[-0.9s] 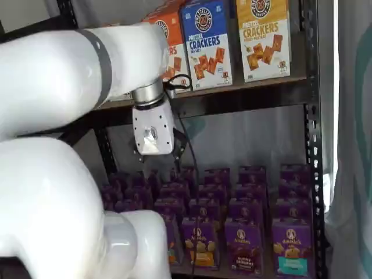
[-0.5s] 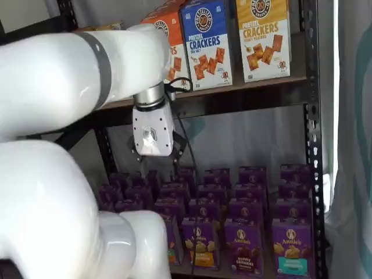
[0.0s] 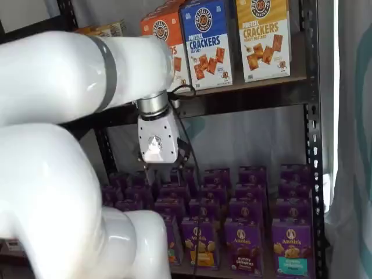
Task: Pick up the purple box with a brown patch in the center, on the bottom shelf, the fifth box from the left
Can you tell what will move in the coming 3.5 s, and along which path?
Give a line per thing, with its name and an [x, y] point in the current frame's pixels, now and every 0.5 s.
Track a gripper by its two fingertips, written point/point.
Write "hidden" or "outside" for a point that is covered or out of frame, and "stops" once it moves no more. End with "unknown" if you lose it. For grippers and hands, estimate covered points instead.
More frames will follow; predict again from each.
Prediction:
gripper: [154, 181]/[182, 181] [166, 199]/[192, 199] [179, 214]/[204, 214] [190, 224]/[214, 224] [197, 230]/[221, 230] [199, 231]/[221, 232] [207, 226]/[229, 226] [217, 225]/[238, 226]

